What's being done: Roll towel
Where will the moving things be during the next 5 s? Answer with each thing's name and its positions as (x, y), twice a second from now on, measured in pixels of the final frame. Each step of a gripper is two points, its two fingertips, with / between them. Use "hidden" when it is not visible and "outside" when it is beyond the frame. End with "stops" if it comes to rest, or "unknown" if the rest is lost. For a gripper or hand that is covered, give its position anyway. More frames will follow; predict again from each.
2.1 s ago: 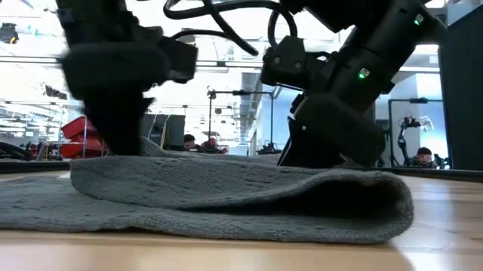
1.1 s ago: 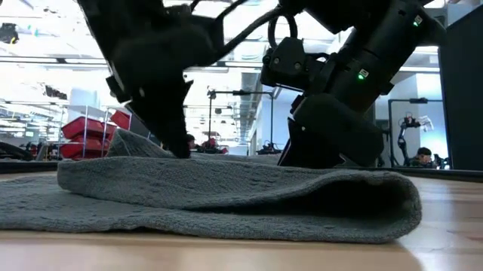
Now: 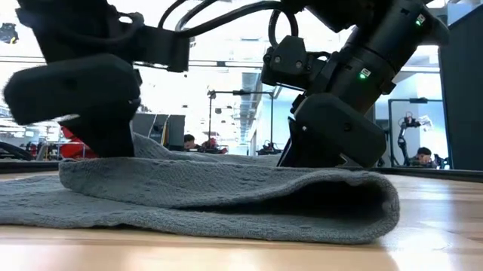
grey towel: (205, 194) (204, 194) (184, 190) (171, 184) (175, 191) (177, 194) (179, 192) (174, 191) (166, 189) (160, 191) (156, 194)
left gripper: (125, 173)/(133, 169) (124, 171)/(131, 167) (131, 182)/(139, 178) (97, 158)/(103, 154) (111, 137)/(117, 133) (136, 148)/(142, 145) (148, 173)/(155, 169) (108, 171)/(116, 167) (43, 155)/(53, 151) outside outside
right gripper: (285, 179)/(275, 175) (284, 179)/(274, 175) (281, 180)/(271, 176) (281, 181)/(271, 176) (281, 181)/(271, 176) (281, 181)/(272, 176) (281, 181)/(271, 176) (281, 181)/(271, 176) (280, 181)/(270, 176) (268, 145)/(261, 141) (258, 141)/(248, 134)

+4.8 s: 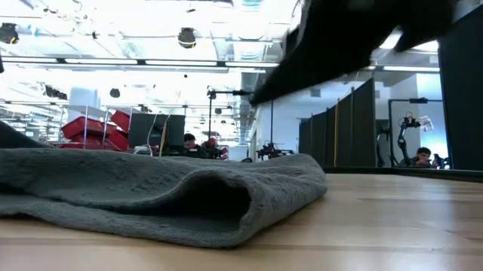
grey towel: (157, 193) (156, 194) (163, 197) (166, 200) (172, 202) (178, 205) (178, 206) (173, 206) (170, 206) (176, 206) (178, 206)
right gripper: (255, 105)/(250, 102) (265, 201)/(247, 187) (282, 138)/(274, 131) (280, 201)/(251, 189) (269, 186)/(241, 178) (259, 173)/(231, 168) (247, 189)/(224, 182) (219, 217)/(203, 205) (221, 215)/(205, 204) (226, 215)/(210, 204) (230, 213)/(213, 203)

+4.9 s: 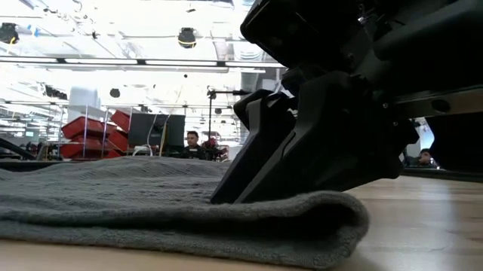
grey towel: (177, 206) (179, 206) (183, 206) (183, 206) (180, 207) (173, 209) (165, 211) (162, 212) (165, 212) (195, 213) (228, 214)
right gripper: (230, 213)/(213, 202) (229, 214)/(214, 205) (232, 191)/(211, 181) (237, 183)/(213, 174) (234, 183)/(211, 175) (241, 190)/(217, 181) (249, 199)/(225, 188) (264, 210)/(240, 198) (255, 181)/(232, 173) (289, 206)/(261, 195) outside

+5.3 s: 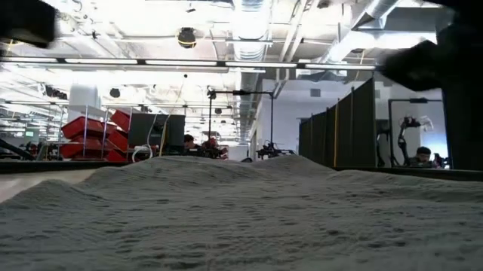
left gripper: outside (148, 152)/(139, 148) (188, 157)/(178, 152) (192, 162)/(181, 158) (197, 169)/(182, 164) (203, 173)/(185, 168) (222, 176)/(202, 171) (242, 179)/(219, 174) (215, 169)/(196, 165) (176, 156)/(164, 152) (161, 156)/(152, 153)
right gripper: outside (366, 163)/(337, 158) (299, 171)/(283, 165) (277, 161)/(265, 156) (279, 162)/(267, 157) (287, 166)/(274, 160) (305, 175)/(289, 169) (322, 183)/(305, 177) (292, 164)/(279, 159) (249, 137)/(242, 134) (240, 136)/(235, 134)

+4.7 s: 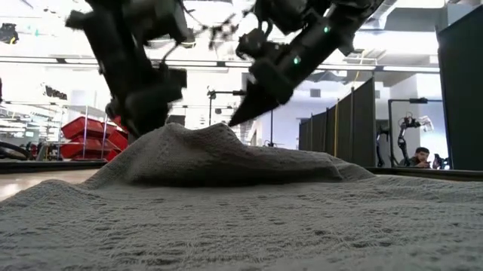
grey towel: (241, 210) (241, 208) (241, 207) (239, 203) (239, 203) (239, 203) (238, 203) (237, 202) (237, 200) (231, 195) (233, 192)
left gripper: (160, 151)/(151, 148) (161, 159)/(152, 156) (162, 168)/(153, 165) (162, 169)/(153, 166) (162, 169)/(153, 166) (162, 169)/(153, 166) (162, 169)/(153, 166) (160, 155)/(151, 154) (154, 120)/(146, 122) (155, 88)/(148, 94) (163, 118)/(154, 117)
right gripper: (232, 126)/(228, 124) (245, 142)/(240, 140) (258, 159)/(252, 156) (311, 169)/(301, 164) (263, 145)/(257, 141) (242, 161)/(236, 157) (236, 173)/(228, 169) (224, 163)/(217, 158) (202, 136)/(196, 131) (183, 112)/(179, 108) (176, 108)/(171, 103)

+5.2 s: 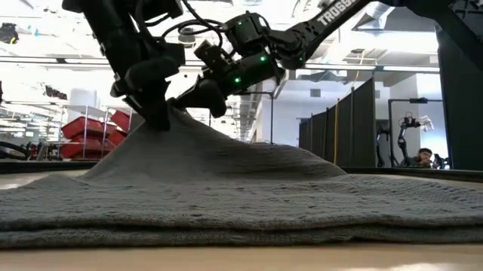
grey towel: (234, 191) (236, 196) (237, 198) (237, 198) (237, 198) (236, 198) (234, 198) (232, 199) (225, 200) (222, 199) (219, 198)
left gripper: (167, 130)/(156, 126) (158, 151)/(146, 147) (152, 162)/(140, 157) (141, 171)/(127, 165) (134, 176)/(118, 169) (132, 176)/(116, 169) (130, 177)/(113, 169) (128, 177)/(111, 169) (108, 169)/(97, 164) (106, 165)/(98, 162) (109, 163)/(102, 160)
right gripper: (173, 106)/(168, 102) (162, 125)/(157, 121) (155, 137)/(150, 133) (171, 134)/(168, 131) (237, 151)/(230, 148) (277, 165)/(267, 162) (284, 166)/(275, 162) (291, 166)/(282, 163) (280, 169)/(272, 166) (275, 170)/(268, 167) (273, 170)/(265, 167)

